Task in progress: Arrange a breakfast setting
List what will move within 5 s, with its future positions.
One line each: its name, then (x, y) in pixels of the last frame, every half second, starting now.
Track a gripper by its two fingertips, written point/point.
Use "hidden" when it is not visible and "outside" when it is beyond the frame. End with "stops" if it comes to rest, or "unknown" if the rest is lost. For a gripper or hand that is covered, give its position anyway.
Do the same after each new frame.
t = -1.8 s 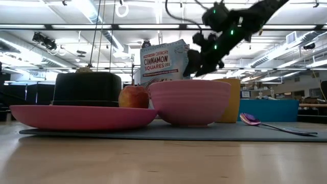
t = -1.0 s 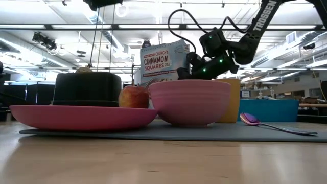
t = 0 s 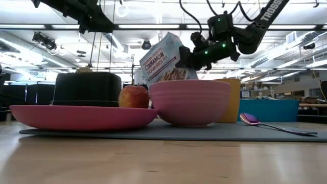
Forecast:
Cinnamon Squares cereal bag: (173, 73) (173, 64) (173, 34) (171, 19) (170, 18) (169, 17) (167, 15) (156, 9) (151, 8) (154, 8) (158, 8)
robot's left gripper: (113, 31)/(116, 27) (115, 41)/(116, 37) (118, 41)/(119, 36) (127, 20)/(124, 10) (131, 5)/outside outside outside outside outside outside outside
robot's right gripper: (175, 66)/(179, 67) (176, 56)/(177, 56) (184, 12)/(184, 12) outside outside outside outside outside outside/(189, 9) outside/(177, 1) outside

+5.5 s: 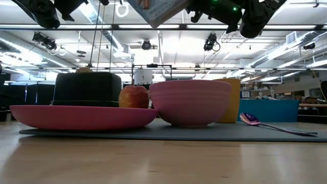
Cinnamon Squares cereal bag: (159, 8) (166, 8) (193, 7) (226, 9) (245, 13) (259, 18) (254, 23) (248, 29) (242, 31) (237, 31) (232, 31)
robot's left gripper: outside outside outside (122, 5)/outside (132, 14)/(129, 4) (143, 19)/(141, 7) (144, 17)/(142, 6) (144, 18)/(143, 8) stops
robot's right gripper: outside outside outside outside outside outside/(275, 4) (274, 10)/(267, 18) (272, 8)/(265, 15) (266, 6)/(258, 12) (262, 0)/(252, 6) (258, 0)/(250, 6)

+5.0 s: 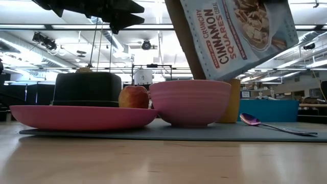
Cinnamon Squares cereal bag: (232, 31) (230, 29) (228, 30) (226, 31) (223, 30) (221, 31) (220, 31) (225, 29) (232, 27) (230, 27) (222, 27)
robot's right gripper: (258, 0)/(250, 6) outside/(248, 2) outside/(247, 2) outside/(244, 2) outside/(242, 0) outside/(240, 3) outside/(239, 4) outside/(242, 4) outside outside outside

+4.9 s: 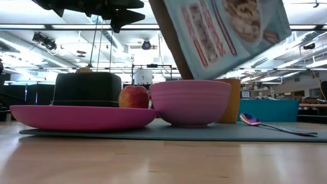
Cinnamon Squares cereal bag: (221, 27) (228, 26) (239, 15) (237, 11) (231, 7) (214, 8) (206, 9) (198, 14) (186, 38) (175, 62) (167, 77)
robot's left gripper: (144, 16)/(143, 4) (143, 8)/outside outside outside outside outside outside outside (161, 12)/(161, 12) (162, 49)/(162, 49) (159, 56)/(161, 55)
robot's right gripper: outside outside outside outside outside outside outside outside/(231, 3) (233, 12)/(234, 24) stops

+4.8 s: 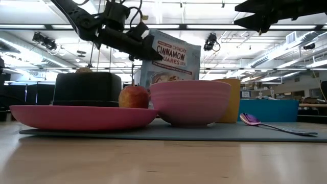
bagel half: (84, 81) (84, 81) (84, 81) (84, 81) (84, 81) (84, 81) (84, 81) (84, 81) (92, 65) (101, 45) (102, 33)
robot's left gripper: (162, 57)/(162, 56) (152, 63)/(156, 61) (143, 53)/(150, 49) (138, 44)/(143, 38) (113, 43)/(117, 38) (87, 53)/(86, 52) (86, 71)/(84, 70) (85, 74)/(84, 74) (85, 65)/(84, 65) (99, 38)/(98, 38) (106, 19)/(106, 16)
robot's right gripper: (234, 10)/(233, 23) (234, 9)/(233, 23) (235, 8)/(233, 22) (235, 8)/(233, 22) (235, 5)/(232, 20) (231, 2)/(222, 16) (221, 16)/(212, 29) (219, 21)/(210, 32) (217, 22)/(210, 32) (217, 21)/(210, 32) (219, 9)/(212, 22)

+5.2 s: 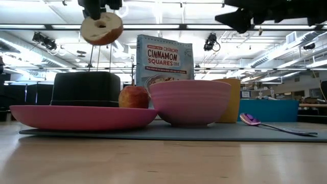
bagel half: (102, 29) (88, 65) (90, 89) (91, 100) (91, 107) (93, 112) stops
robot's left gripper: (98, 25)/(97, 22) (85, 56)/(84, 52) (81, 82)/(81, 78) (81, 90)/(81, 83) (74, 90)/(73, 81) (149, 40)/(148, 33) (121, 37)/(120, 32) (103, 43)/(101, 39) (96, 34)/(93, 29) (94, 42)/(94, 42) (88, 47)/(88, 47)
robot's right gripper: (222, 3)/(214, 19) outside/(219, 8) outside/(212, 10) outside/(210, 9) outside/(209, 16) (220, 22)/(214, 33) (233, 38)/(232, 39) (250, 42)/(250, 42) (260, 41)/(260, 41) (257, 50)/(256, 50) (257, 50)/(256, 50)

